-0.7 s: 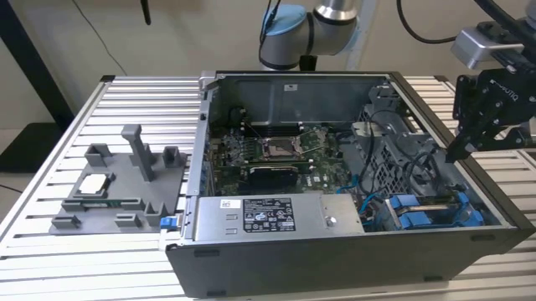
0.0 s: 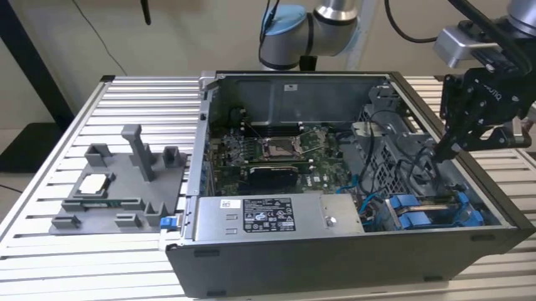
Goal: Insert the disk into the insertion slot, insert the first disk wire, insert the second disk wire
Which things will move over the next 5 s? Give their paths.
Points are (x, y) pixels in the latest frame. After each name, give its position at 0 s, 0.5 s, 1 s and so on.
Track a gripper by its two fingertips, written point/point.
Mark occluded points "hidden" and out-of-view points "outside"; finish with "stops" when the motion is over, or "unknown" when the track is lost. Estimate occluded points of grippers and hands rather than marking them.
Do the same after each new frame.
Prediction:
gripper: (444, 153)/(446, 156) (435, 156)/(437, 159) (434, 164)/(436, 168) (436, 174)/(438, 177) (440, 177)/(442, 181) (442, 182)/(444, 185) (442, 183)/(444, 187) (442, 183)/(444, 187) (439, 184)/(441, 188) stops

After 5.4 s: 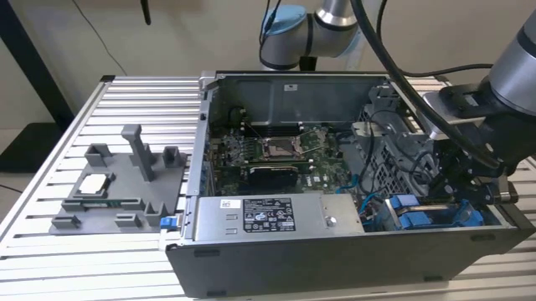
gripper: (439, 188)/(441, 191) (438, 189)/(440, 192) (437, 189)/(439, 193) (436, 191)/(438, 195) (436, 188)/(440, 196) (440, 182)/(444, 191) (442, 178)/(446, 187) (444, 184)/(449, 192) (448, 180)/(453, 189) (455, 171)/(460, 180) (461, 163)/(467, 172)

